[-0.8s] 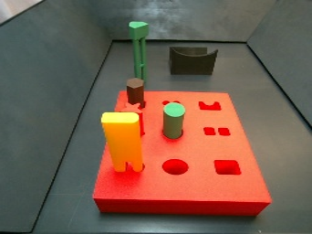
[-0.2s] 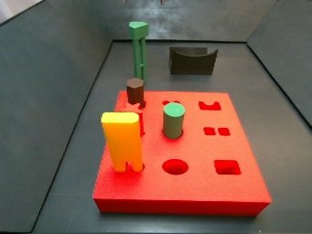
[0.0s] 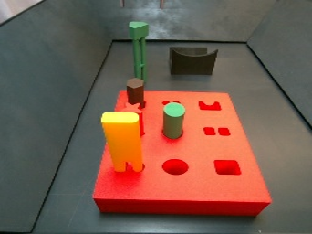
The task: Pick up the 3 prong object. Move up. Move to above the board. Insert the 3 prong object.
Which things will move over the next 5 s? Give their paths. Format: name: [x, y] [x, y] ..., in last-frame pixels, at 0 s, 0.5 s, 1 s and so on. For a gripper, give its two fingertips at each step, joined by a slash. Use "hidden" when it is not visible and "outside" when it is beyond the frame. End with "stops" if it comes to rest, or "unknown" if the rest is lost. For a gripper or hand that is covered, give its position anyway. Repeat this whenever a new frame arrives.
green 3 prong object: [139, 50] [139, 50] [139, 50] [140, 50] [139, 49] [135, 40] [131, 27] [110, 16] [105, 9] [128, 11] [148, 16]
gripper: [161, 10]/[126, 9] [159, 27]/[124, 25] [157, 38]/[123, 35] [150, 36]/[134, 35] [148, 37]/[133, 35] [149, 24]/[132, 23] [141, 8]/[124, 6] outside outside outside outside

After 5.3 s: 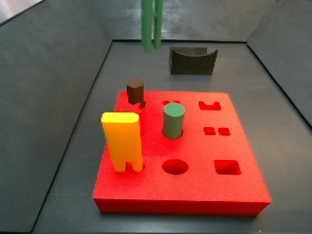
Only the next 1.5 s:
green 3 prong object: [152, 20] [172, 37] [173, 58] [176, 61]
gripper: outside [193, 4]/[167, 3] [189, 39]/[166, 39] [193, 42]/[170, 43]

